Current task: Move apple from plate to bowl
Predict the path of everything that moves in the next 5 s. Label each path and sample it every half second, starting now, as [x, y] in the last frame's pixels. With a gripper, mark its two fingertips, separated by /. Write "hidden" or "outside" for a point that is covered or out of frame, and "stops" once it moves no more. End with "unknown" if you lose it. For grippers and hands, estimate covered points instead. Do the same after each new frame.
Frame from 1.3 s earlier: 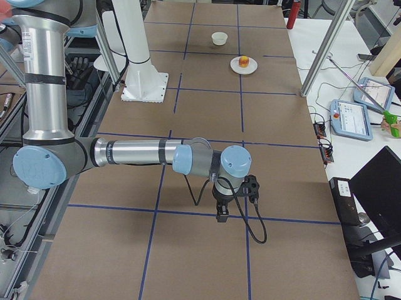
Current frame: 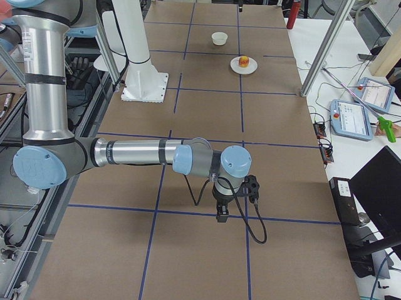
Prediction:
red-yellow apple: [244, 61] [244, 61] [244, 61] [244, 61] [244, 61] [244, 61] [245, 60] [243, 54] [235, 43] [228, 31] [224, 33]
right gripper: [241, 12]/[241, 8] [241, 28]/[240, 24] [242, 43]/[241, 39] [243, 55]/[243, 51] [244, 59]/[244, 55] [246, 63]/[245, 59] [246, 63]/[246, 58] [243, 56]/[242, 52] [235, 45]/[235, 41] [227, 35]/[227, 30] [222, 36]/[222, 32]

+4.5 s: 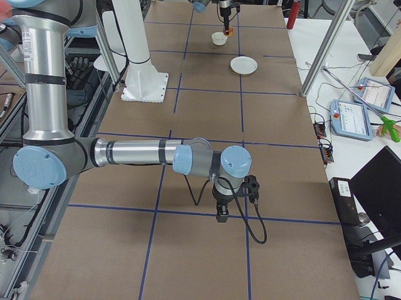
red-yellow apple: [228, 31] [224, 33] [219, 36] stops
right gripper: [227, 34]/[227, 30] [222, 36]/[222, 32] [218, 38]/[218, 34] [217, 37]/[217, 33] [217, 36]/[217, 31] outside outside outside outside outside outside

